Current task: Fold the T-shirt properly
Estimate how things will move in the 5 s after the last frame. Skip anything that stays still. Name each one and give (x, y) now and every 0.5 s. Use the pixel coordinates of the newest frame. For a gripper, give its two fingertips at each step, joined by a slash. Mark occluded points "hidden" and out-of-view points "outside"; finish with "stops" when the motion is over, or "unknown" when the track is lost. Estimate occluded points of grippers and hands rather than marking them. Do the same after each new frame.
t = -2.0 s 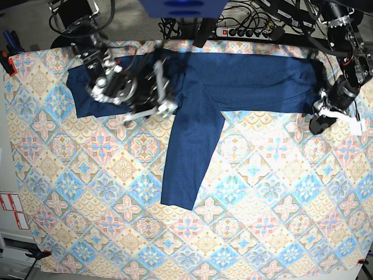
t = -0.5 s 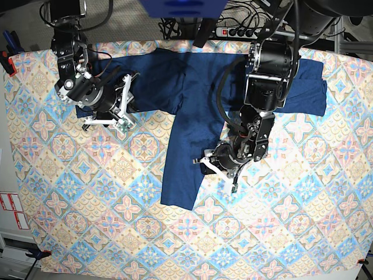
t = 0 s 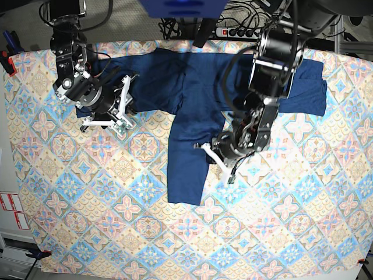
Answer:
navy blue long-sleeved T-shirt: (196, 101) (202, 93) (200, 89) (199, 86) stops
robot's left gripper: (201, 156)/(200, 156) (240, 148)/(240, 148) (287, 120)/(287, 120) (301, 89)/(301, 89) (315, 78)/(312, 79) (325, 71)/(315, 75) (327, 94)/(316, 95) (324, 86)/(313, 87) (336, 87)/(325, 89) (318, 85)/(307, 86) (306, 84)/(302, 84)

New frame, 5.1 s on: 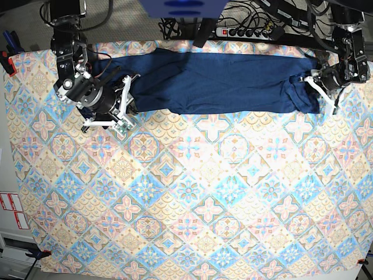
navy blue long-sleeved T-shirt: (197, 83) (198, 84) (191, 84) (184, 84) (181, 85) (183, 85) stops
robot's left gripper: (300, 83)/(297, 83) (315, 93)/(313, 93) (327, 98)/(325, 98) (265, 95)/(263, 95) (224, 99)/(222, 98) (226, 94)/(224, 93) (227, 88)/(225, 88) (241, 98)/(228, 95) (230, 76)/(218, 72) (210, 67)/(198, 60) (262, 97)/(260, 96)
robot's right gripper: (131, 107)/(124, 114) (130, 108)/(123, 114) (130, 107)/(123, 114) (104, 117)/(96, 123) (81, 129)/(73, 133) (82, 129)/(73, 133) (82, 129)/(73, 133) (82, 129)/(73, 133) (82, 130)/(73, 134) (82, 129)/(73, 133) (88, 99)/(79, 103)

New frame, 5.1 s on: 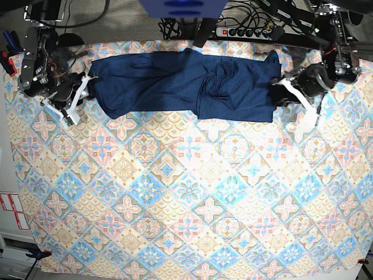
navy blue long-sleeved T-shirt: (184, 85) (184, 85) (186, 85) (187, 85) (178, 95) (165, 106) (174, 104) (186, 99) (189, 97) stops
robot's left gripper: (273, 99)/(271, 98) (290, 95)/(287, 95) (289, 89)/(287, 89) (288, 88)/(286, 88) (273, 87)/(271, 87) (266, 92)/(264, 92) (267, 97)/(266, 97) (267, 95)/(265, 95) (267, 94)/(265, 94) (266, 94)/(264, 94) (250, 95)/(248, 95)
robot's right gripper: (92, 89)/(82, 94) (102, 84)/(92, 88) (123, 80)/(114, 83) (121, 77)/(120, 77) (97, 103)/(96, 103) (84, 129)/(83, 129) (118, 120)/(118, 121) (174, 105)/(174, 106) (205, 100)/(205, 101) (204, 107)/(199, 116) (171, 105)/(169, 108)

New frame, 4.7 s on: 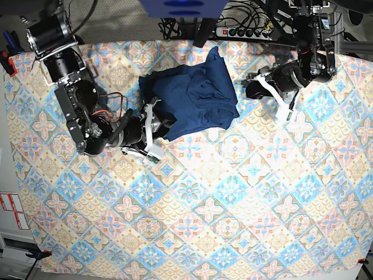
navy blue long-sleeved T-shirt: (191, 97) (191, 97) (192, 93) (192, 93) (192, 93) (192, 93) (192, 93) (193, 92) (199, 89) (198, 92) (197, 92)
robot's left gripper: (249, 91)/(247, 91) (266, 99)/(264, 99) (271, 100)/(269, 100) (221, 82)/(219, 81) (214, 60)/(212, 59) (226, 38)/(224, 37) (236, 60)/(235, 60) (237, 69)/(237, 69) (230, 49)/(230, 49) (219, 43)/(219, 43) (198, 42)/(198, 42)
robot's right gripper: (169, 113)/(164, 121) (184, 88)/(182, 92) (197, 73)/(196, 78) (179, 111)/(177, 115) (175, 110)/(173, 113) (175, 109)/(173, 113) (196, 109)/(194, 113) (206, 103)/(203, 106) (227, 95)/(225, 99) (213, 115)/(211, 119) (187, 134)/(184, 137)

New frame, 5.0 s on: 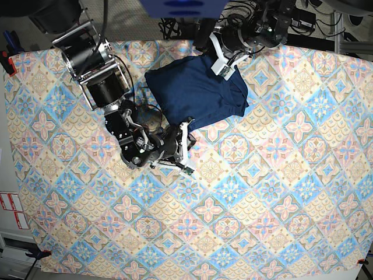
navy blue long-sleeved T-shirt: (197, 92) (198, 93) (201, 97) (197, 106) (195, 111) (195, 112) (199, 114) stops
robot's left gripper: (198, 42)/(198, 42) (205, 52)/(204, 52) (218, 61)/(218, 61) (229, 101)/(229, 101) (226, 127)/(225, 127) (223, 131)/(223, 131) (243, 144)/(243, 144) (257, 127)/(257, 127) (254, 112)/(254, 112) (253, 106)/(253, 106) (246, 105)/(246, 105)
robot's right gripper: (187, 134)/(184, 137) (184, 135)/(181, 138) (173, 122)/(170, 125) (151, 107)/(149, 110) (153, 101)/(151, 104) (150, 105)/(148, 108) (151, 101)/(149, 104) (159, 111)/(157, 114) (188, 135)/(186, 138) (196, 141)/(193, 143) (197, 150)/(195, 151)

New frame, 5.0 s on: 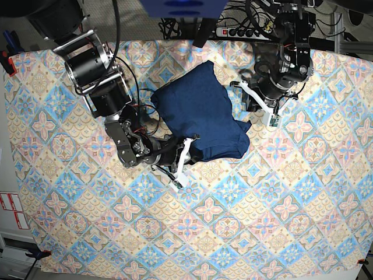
navy blue long-sleeved T-shirt: (199, 114) (201, 115) (200, 118) (200, 118) (200, 118) (200, 118) (193, 122) (159, 137) (142, 141) (126, 145) (119, 147)
robot's left gripper: (246, 105)/(246, 105) (247, 101)/(247, 101) (246, 101)/(246, 101) (248, 103)/(248, 103) (297, 110)/(296, 110) (312, 106)/(312, 106) (312, 104)/(312, 104) (311, 105)/(311, 105) (307, 105)/(307, 105) (302, 97)/(302, 97) (308, 72)/(307, 72)
robot's right gripper: (197, 150)/(195, 151) (196, 144)/(193, 146) (183, 159)/(180, 160) (176, 148)/(173, 151) (212, 115)/(210, 119) (242, 96)/(242, 96) (225, 108)/(225, 108) (176, 133)/(176, 133) (145, 144)/(145, 144) (151, 137)/(151, 137) (100, 85)/(100, 85)

